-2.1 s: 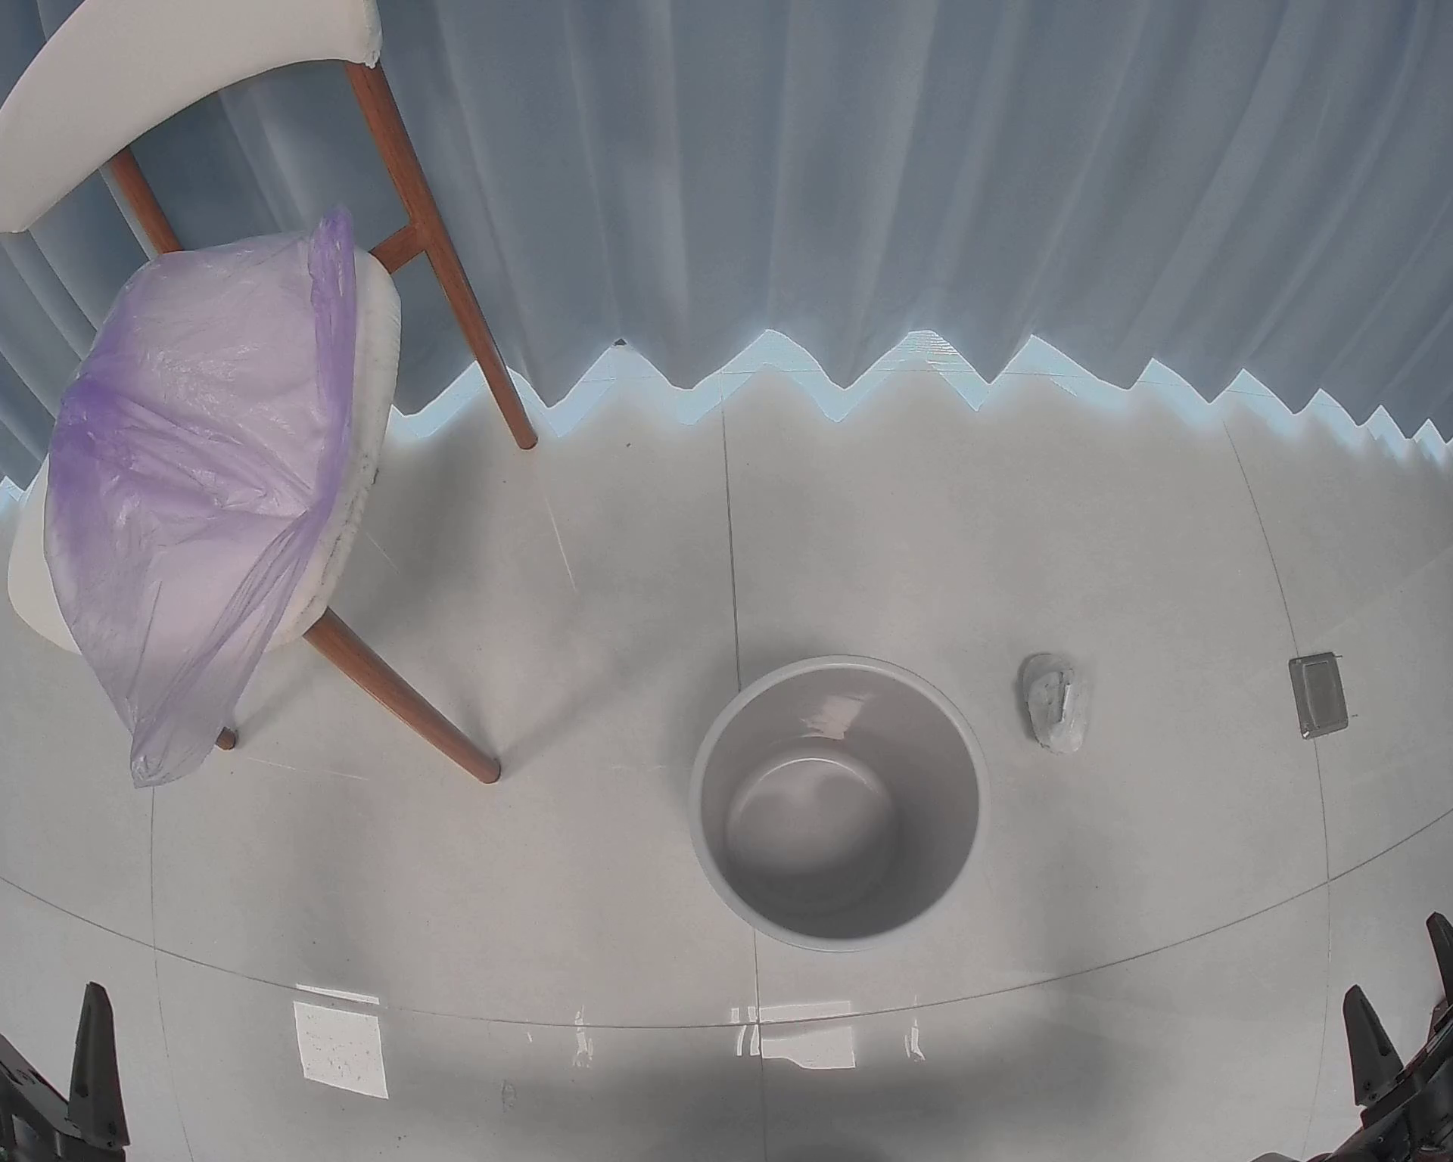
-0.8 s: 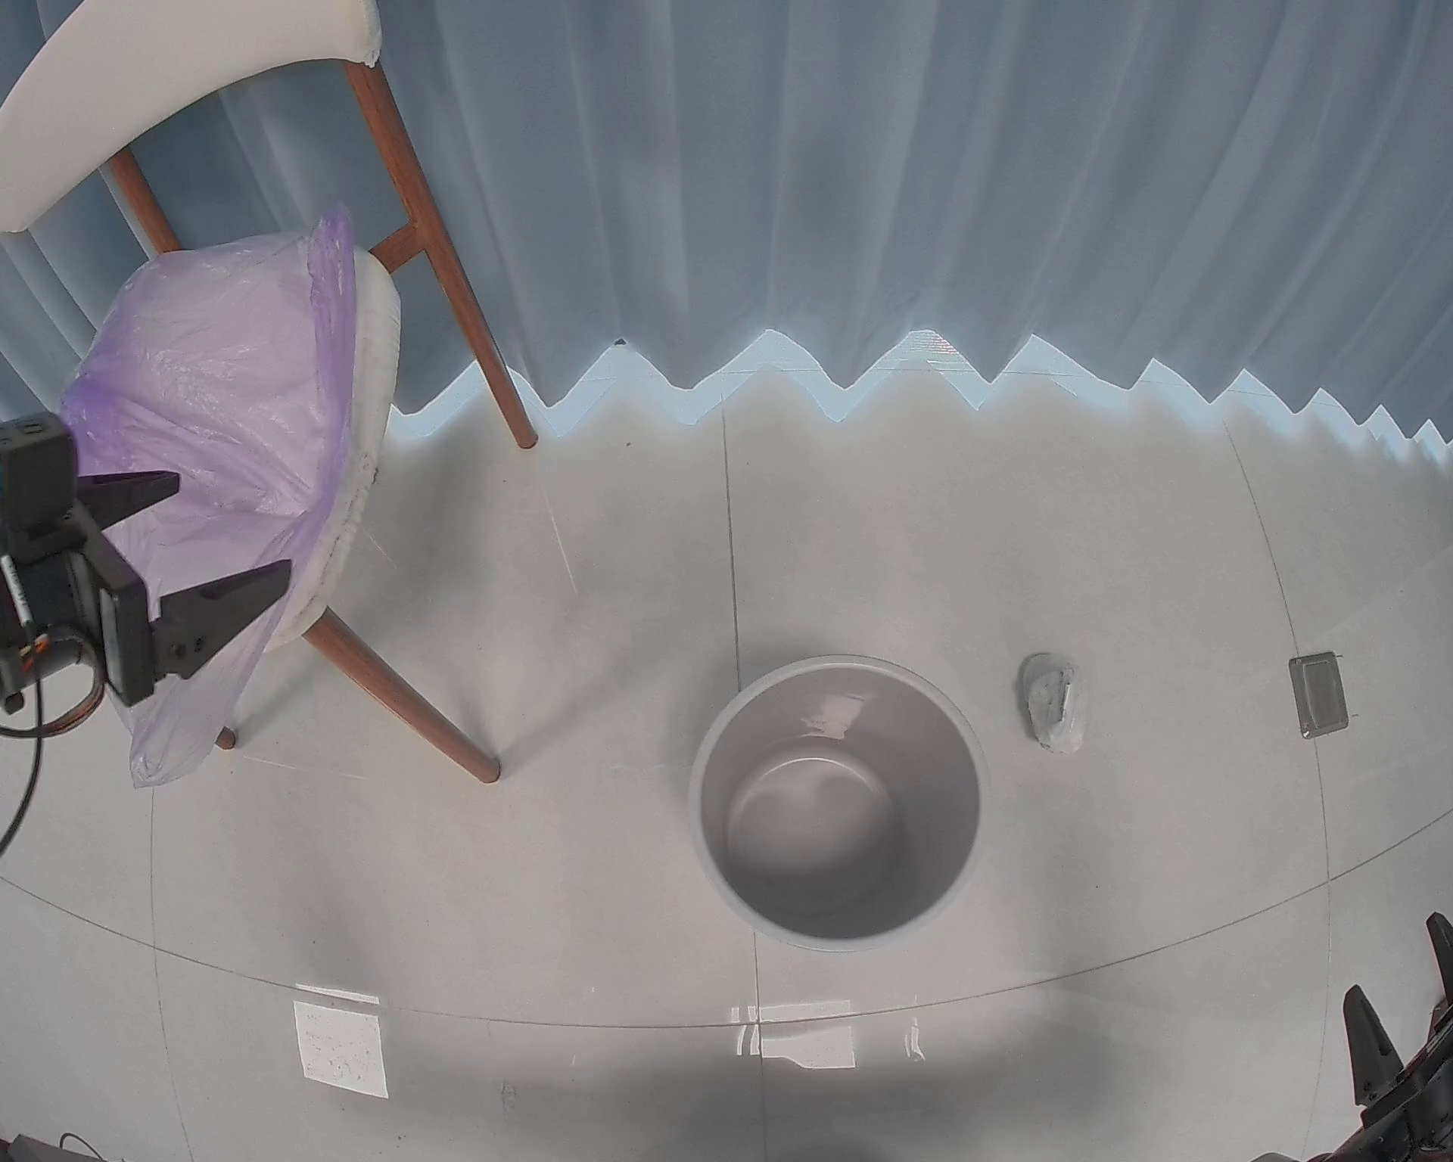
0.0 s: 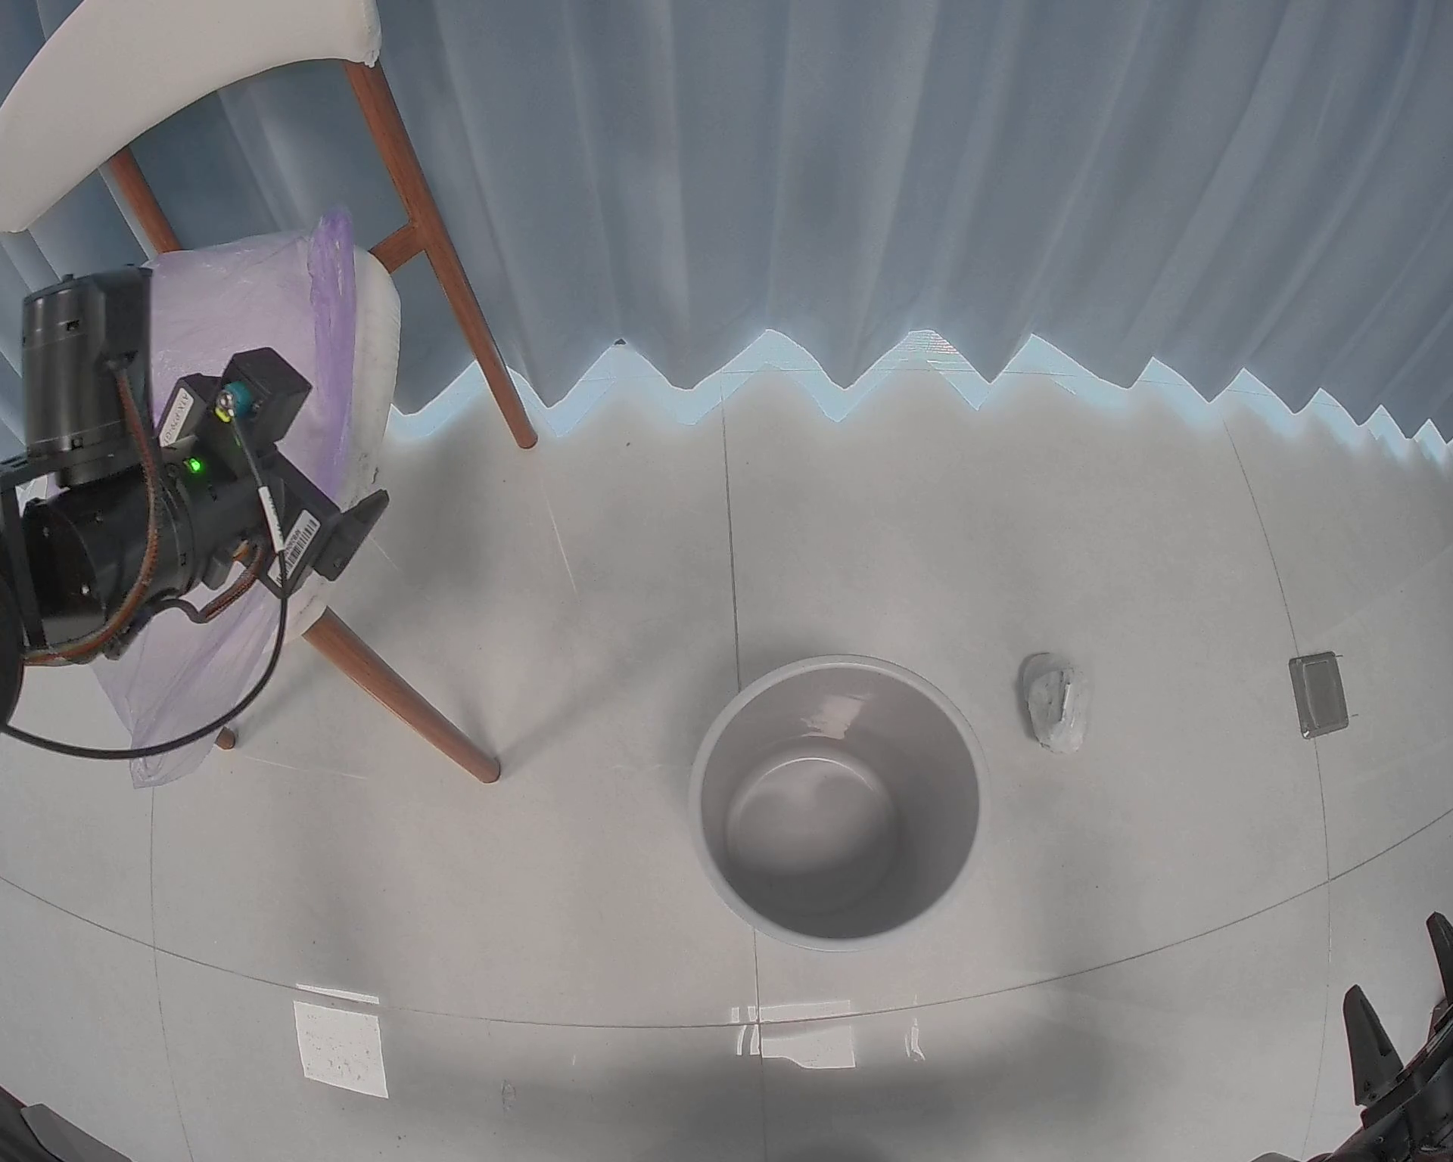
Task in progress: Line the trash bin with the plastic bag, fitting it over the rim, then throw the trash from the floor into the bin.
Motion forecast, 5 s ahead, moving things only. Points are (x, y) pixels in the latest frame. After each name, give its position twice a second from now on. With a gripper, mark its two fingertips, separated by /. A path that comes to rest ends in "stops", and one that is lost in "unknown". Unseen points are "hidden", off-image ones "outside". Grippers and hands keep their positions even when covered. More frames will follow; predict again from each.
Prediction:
purple plastic bag: (209, 472) (209, 472) (197, 467) (220, 486) (309, 542) (286, 574) (380, 593) (574, 780) (695, 808) (761, 794) (833, 749)
robot's left gripper: (266, 398)/(377, 501) (261, 435)/(363, 537) (291, 477)/(296, 483) (315, 487)/(322, 491) (473, 523)/(481, 526) (232, 249)/(214, 234) (286, 552)/(259, 557) (713, 687)/(718, 699) (840, 602)/(847, 607) (903, 787)/(909, 793) (955, 774)/(961, 779)

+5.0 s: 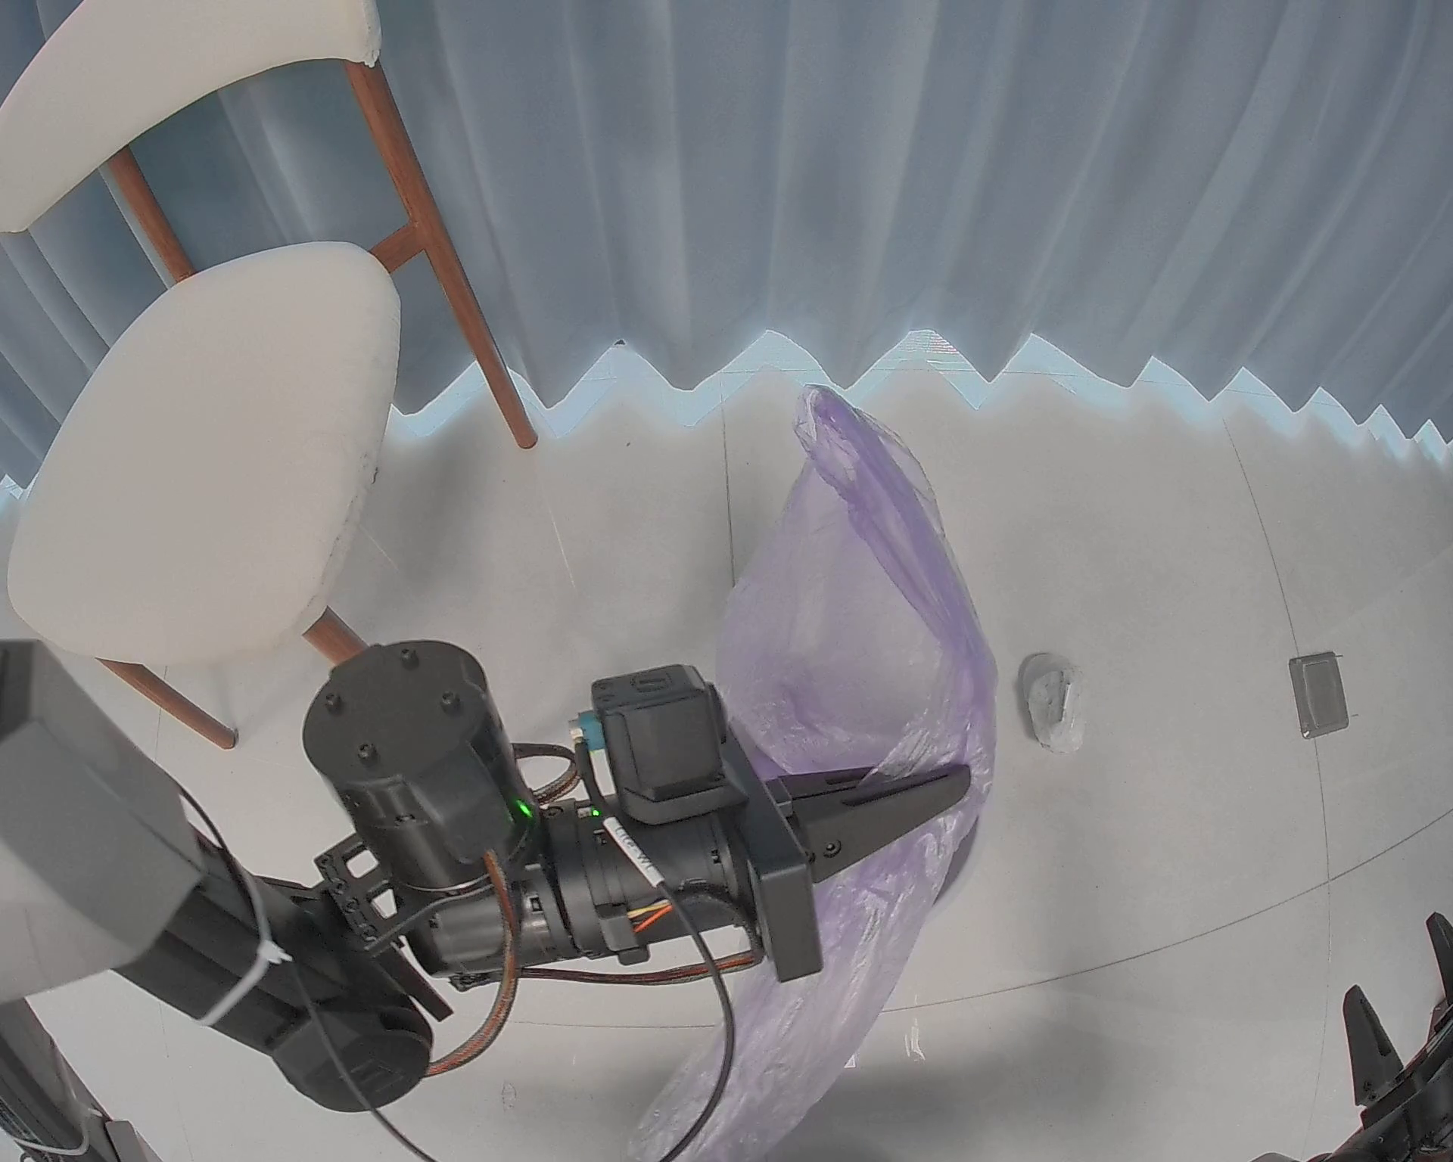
purple plastic bag: (833, 749) (822, 772) (801, 826) (781, 881) (761, 935) (790, 940) (811, 899) (806, 907) (799, 919) (738, 908) (754, 935)
robot's left gripper: (955, 774)/(961, 779) (958, 806)/(963, 811) (903, 865)/(908, 869) (897, 890)/(902, 895) (918, 1043)/(923, 1049) (907, 1068)/(911, 1074) (950, 958)/(956, 965) (983, 1097)/(987, 1104) (856, 1006)/(862, 1011) (723, 763)/(728, 766) (745, 869)/(750, 873)

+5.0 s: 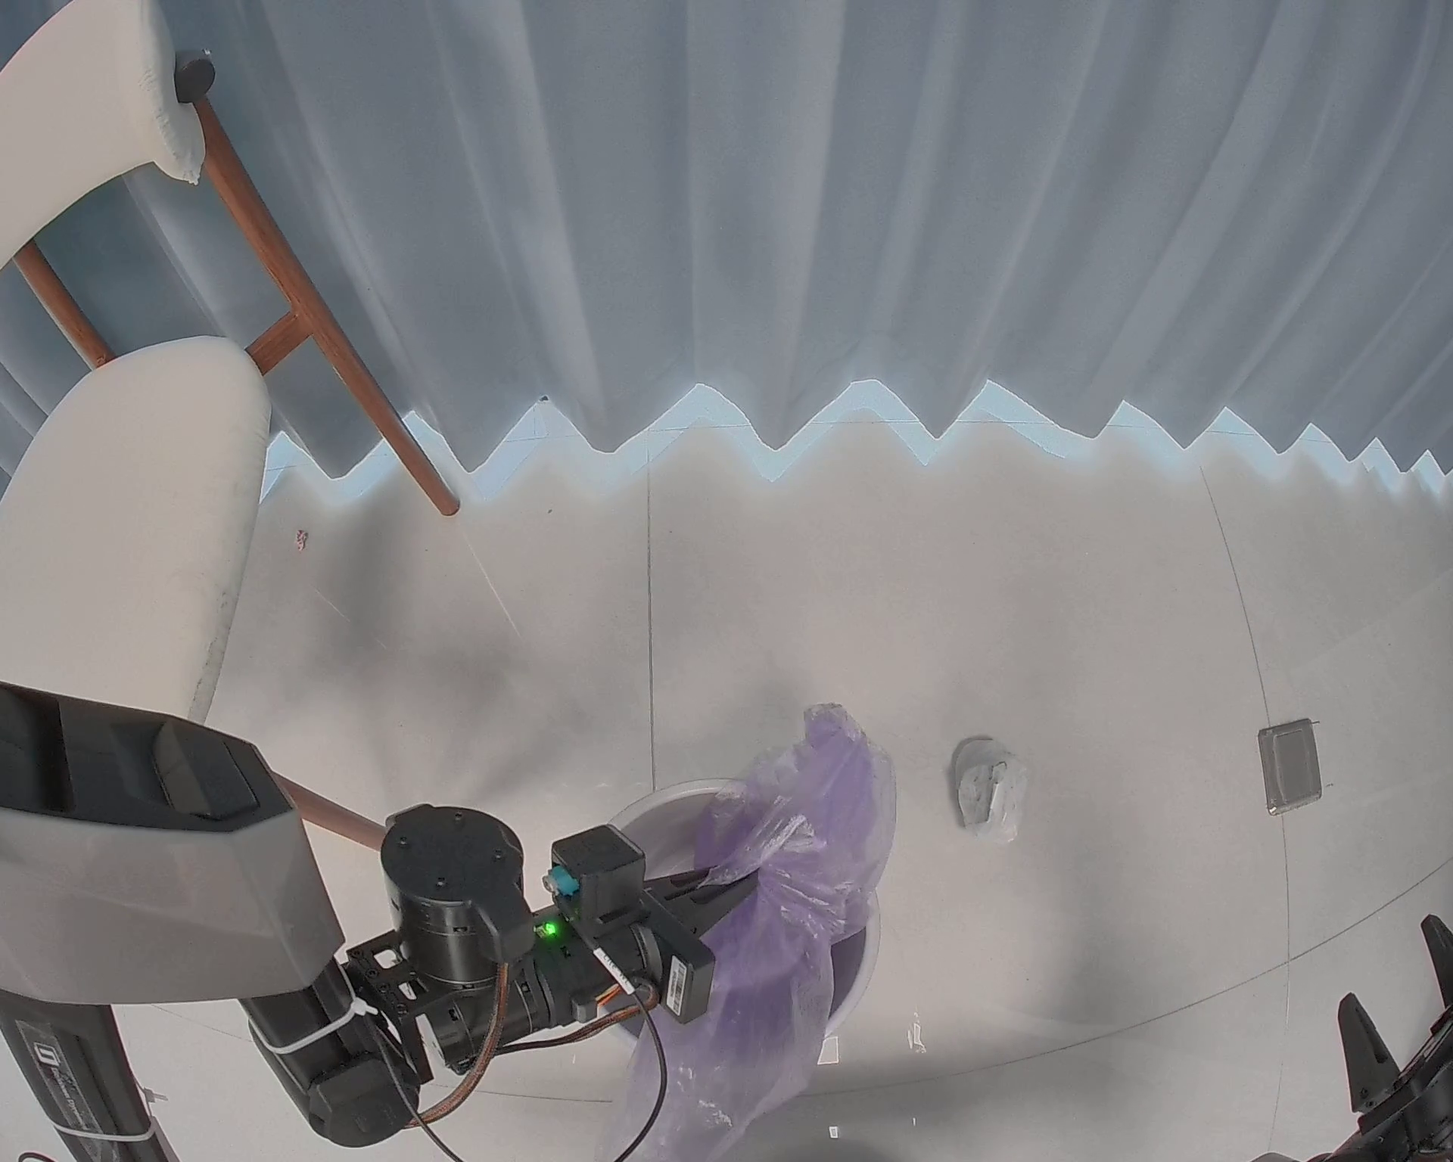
purple plastic bag: (754, 935) (754, 943) (741, 946) (738, 953) (726, 958) (726, 965) (726, 965) (729, 965) (727, 963) (721, 962) (713, 965)
robot's left gripper: (745, 869)/(750, 873) (753, 923)/(759, 928) (742, 946)/(747, 952) (723, 1018)/(727, 1025) (692, 1078)/(695, 1084) (695, 1093)/(698, 1099) (697, 1093)/(700, 1100) (694, 1088)/(697, 1094) (688, 1066)/(691, 1073) (684, 1043)/(688, 1050) (679, 1031)/(683, 1038)
robot's right gripper: (1343, 1007)/(1419, 930) outside (1183, 787)/(1226, 783) (870, 850)/(985, 843) (836, 915)/(961, 880) (793, 927)/(924, 889) (759, 901)/(893, 863) (814, 940)/(942, 895) (821, 909)/(948, 870) (805, 899)/(919, 868) (811, 867)/(819, 868)

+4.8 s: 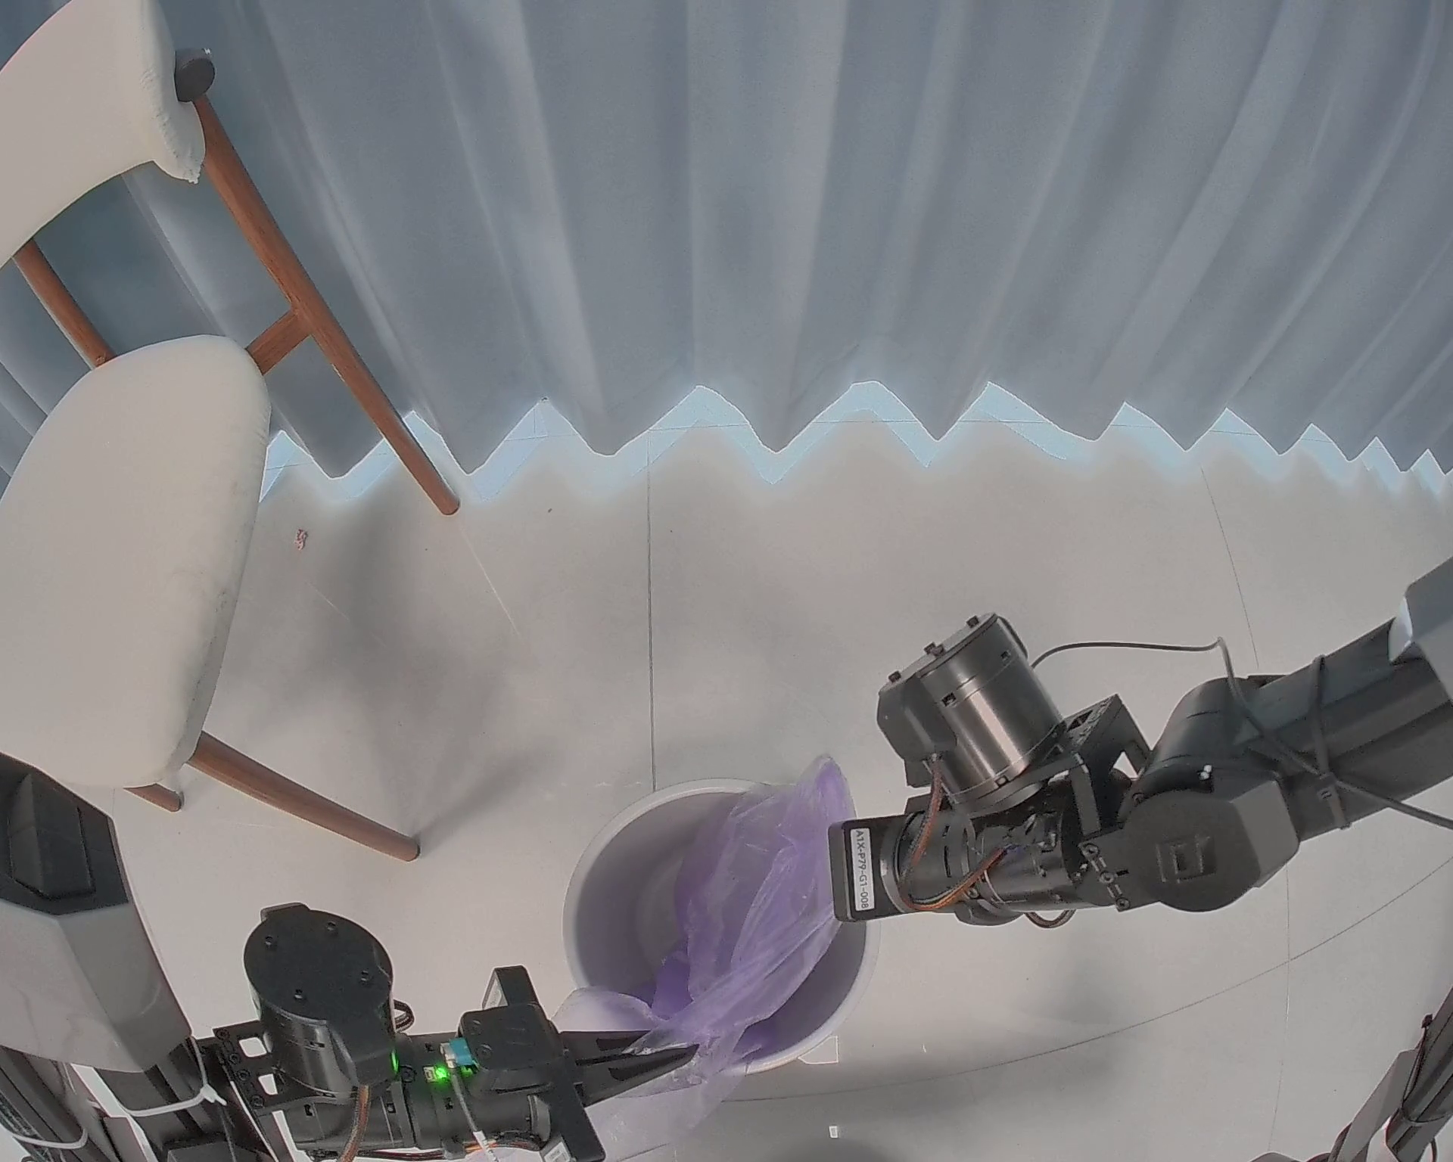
purple plastic bag: (720, 965) (704, 965) (726, 949) (734, 947) (739, 949) (740, 947) (738, 943) (745, 919) (766, 900) (782, 896) (791, 898)
robot's left gripper: (684, 1042)/(688, 1049) (680, 989)/(684, 996) (702, 941)/(706, 947) (721, 994)/(726, 1001) (729, 1010)/(733, 1016) (748, 1026)/(752, 1032) (744, 1022)/(748, 1028) (735, 973)/(740, 979) (765, 939)/(776, 954) (661, 770)/(787, 879) (591, 823)/(709, 932)
robot's right gripper: (846, 875)/(854, 874) (819, 798)/(827, 800) (873, 792)/(879, 792) (839, 852)/(950, 830) (842, 879)/(958, 853) (807, 877)/(920, 853) (830, 818)/(837, 817) (804, 711)/(810, 712) (857, 694)/(862, 695) (874, 686)/(879, 687) (875, 688)/(880, 689)

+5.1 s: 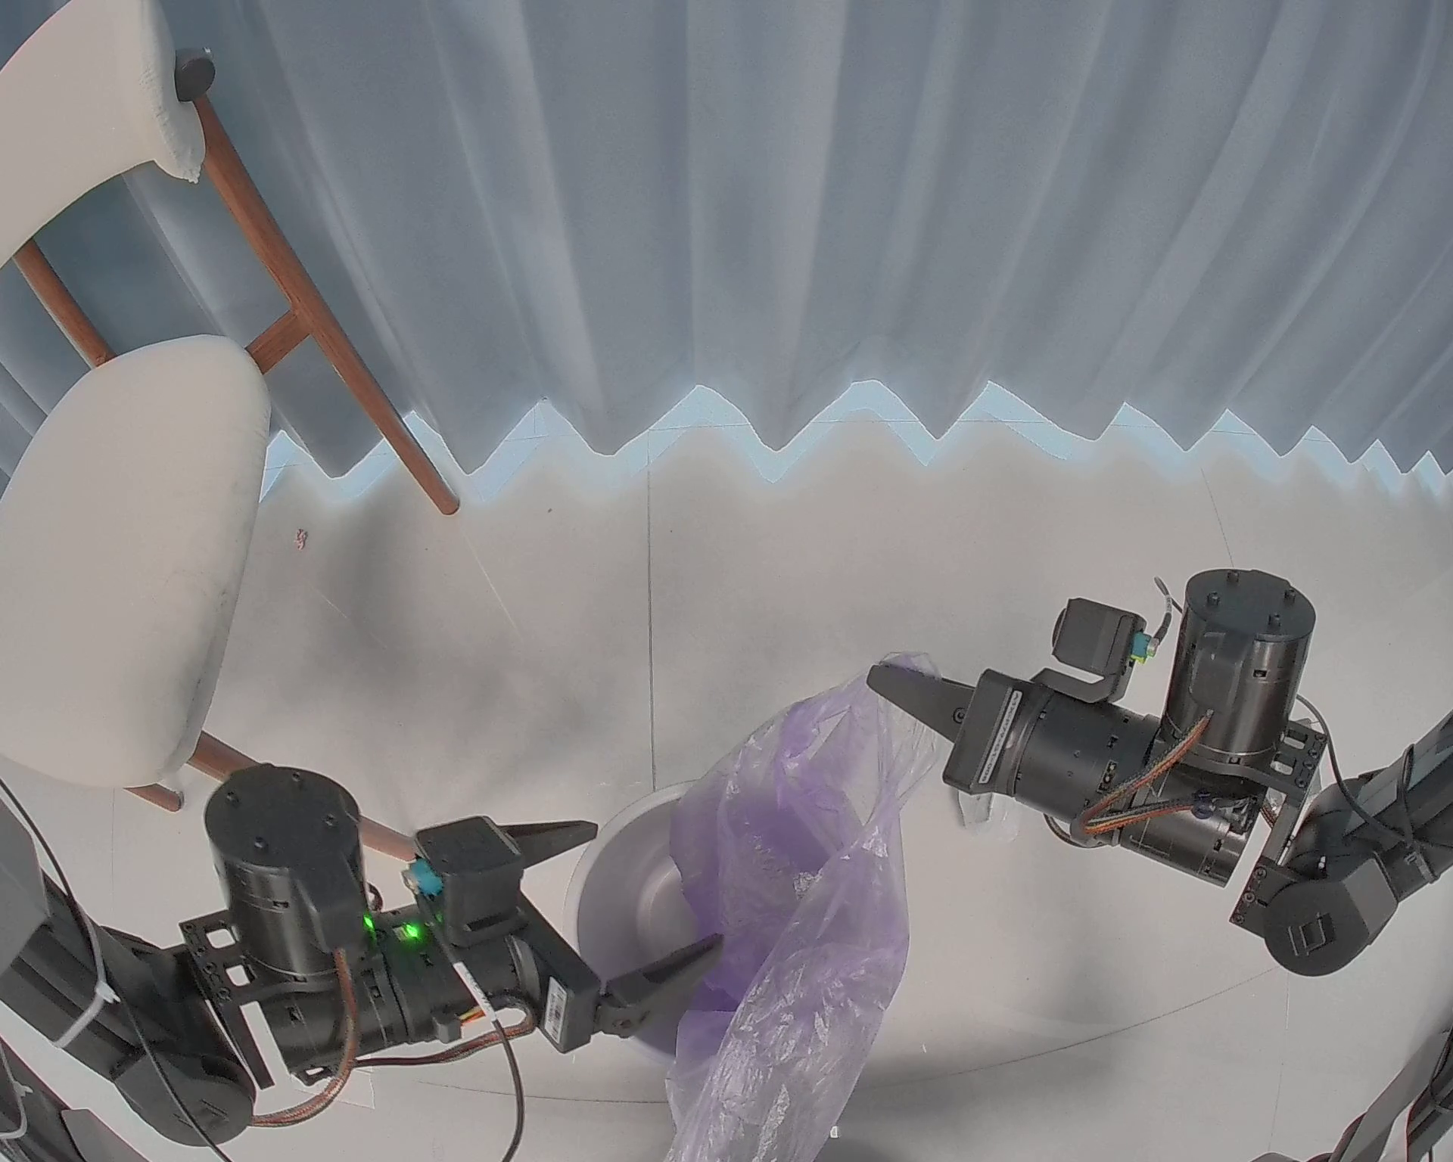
purple plastic bag: (792, 899) (797, 903) (804, 912) (797, 906) (799, 906) (776, 891) (732, 871) (704, 872) (697, 889) (698, 906) (714, 894)
robot's left gripper: (595, 832)/(714, 940) (677, 912)/(792, 1024) (741, 978)/(852, 1096) (740, 921)/(854, 1014) (783, 967)/(790, 973) (699, 835)/(705, 840) (608, 753)/(615, 757) (481, 730)/(488, 734) (457, 845)/(463, 849) (468, 897)/(473, 901) (499, 863)/(505, 867)
robot's right gripper: (874, 689)/(879, 690) (870, 697)/(875, 698) (869, 700)/(874, 700) (869, 697)/(874, 698) (869, 697)/(874, 698) (878, 680)/(883, 681) (946, 587)/(951, 589) (985, 564)/(989, 567) (976, 634)/(980, 635) (933, 728)/(937, 729) (922, 714)/(927, 715)

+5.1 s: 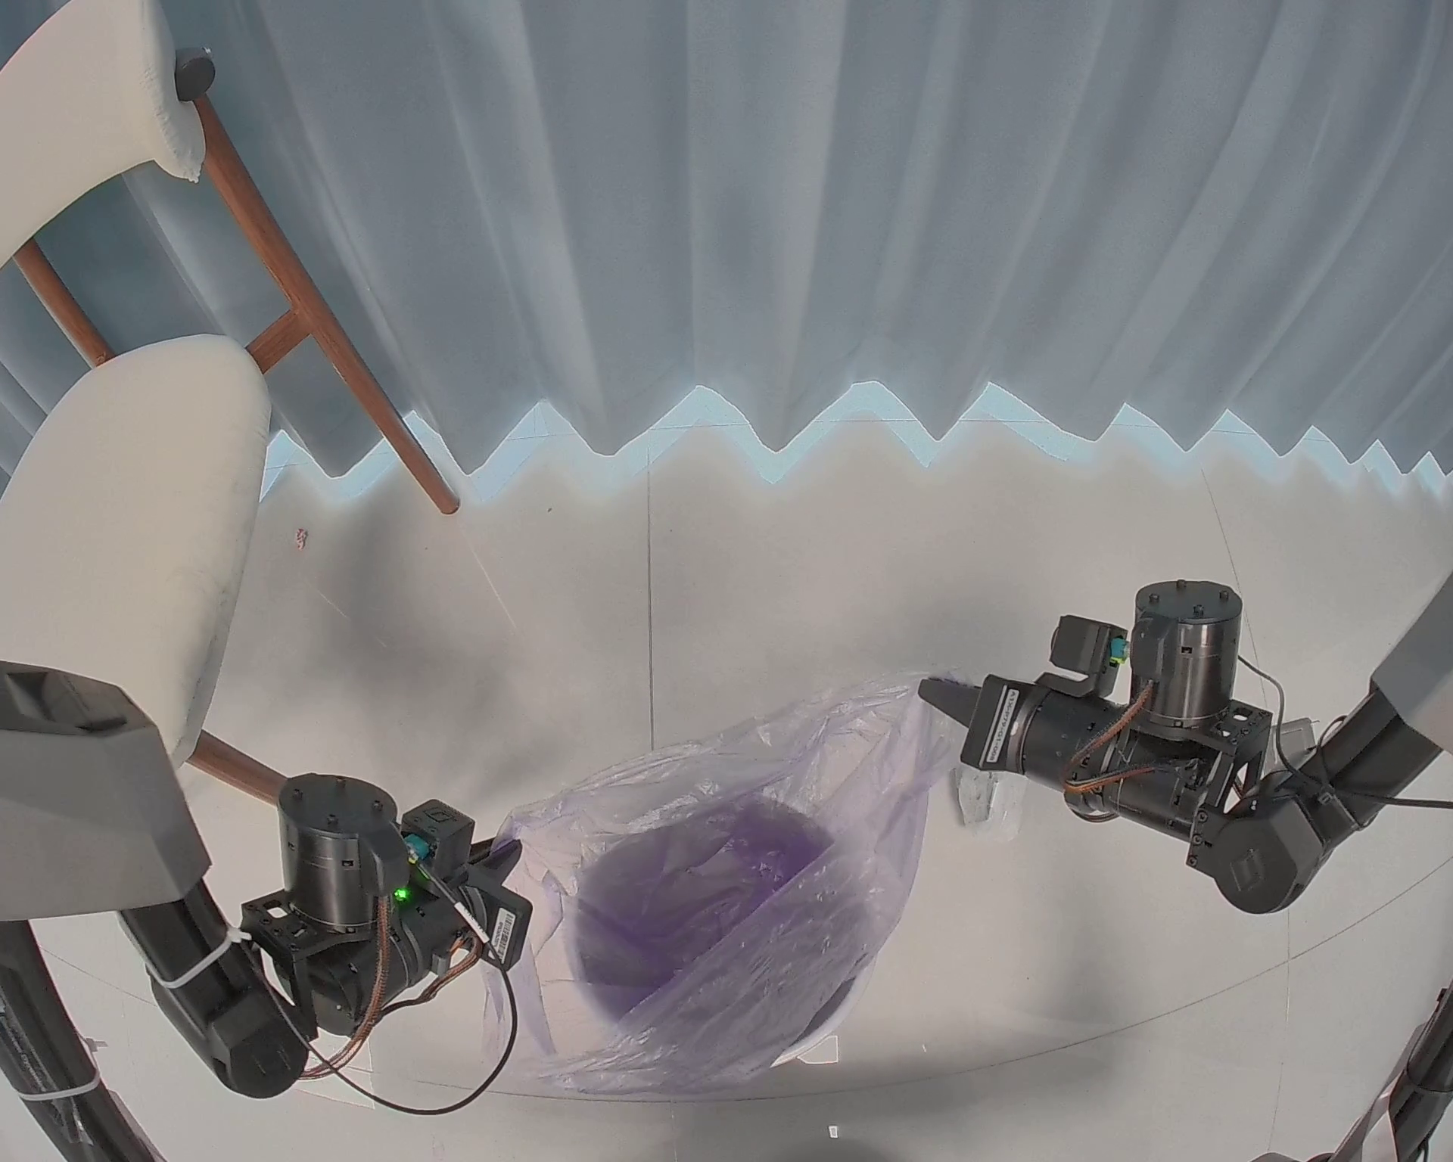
purple plastic bag: (717, 892) (717, 876) (715, 885) (712, 886) (707, 887) (702, 887) (699, 887) (695, 887) (694, 863) (692, 775) (688, 726)
robot's left gripper: (508, 846)/(514, 850) (506, 848)/(512, 851) (506, 863)/(511, 865) (507, 858)/(512, 861) (498, 860)/(503, 863) (470, 838)/(519, 861) (423, 788)/(538, 843) (400, 685)/(535, 750) (417, 758)/(532, 804) (414, 769)/(529, 813) (441, 595)/(522, 549)
robot's right gripper: (924, 696)/(928, 697) (911, 698)/(915, 699) (903, 728)/(908, 728) (892, 730)/(896, 731) (882, 736)/(886, 737) (847, 733)/(924, 745) (852, 725)/(930, 736) (882, 675)/(963, 688) (917, 610)/(996, 628) (933, 568)/(1009, 592) (929, 575)/(1006, 597)

